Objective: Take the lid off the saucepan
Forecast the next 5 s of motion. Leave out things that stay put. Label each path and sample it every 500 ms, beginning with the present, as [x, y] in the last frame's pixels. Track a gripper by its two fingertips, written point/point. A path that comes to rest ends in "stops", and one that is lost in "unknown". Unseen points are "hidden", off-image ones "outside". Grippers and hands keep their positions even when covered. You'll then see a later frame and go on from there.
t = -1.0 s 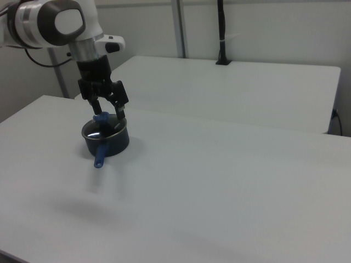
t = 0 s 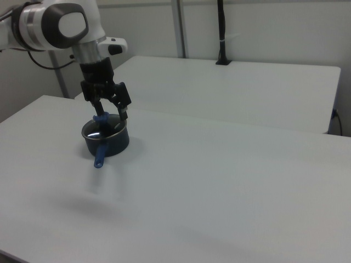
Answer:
glass lid with blue knob: [104, 125] [104, 125] [104, 125] [104, 125] [104, 125] [103, 125] [112, 123] [127, 120] [140, 119] [144, 139] [148, 158]
gripper: [125, 119]/[103, 115] [124, 108]/[102, 103] [103, 110]/[86, 102] [101, 118]/[88, 111] [104, 121]/[91, 115] [107, 121]/[96, 115] [106, 120]/[99, 116] [112, 109]/[104, 104] [145, 112]/[136, 108] [164, 146]/[152, 141] [156, 164]/[144, 160]

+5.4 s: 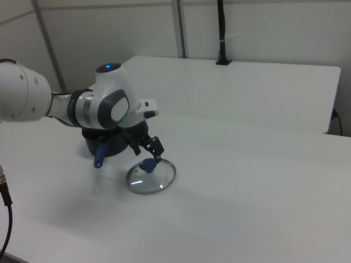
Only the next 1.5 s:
gripper: [159, 161]/[140, 155] [150, 135]/[131, 130] [121, 119]/[102, 114] [116, 122]/[97, 117]

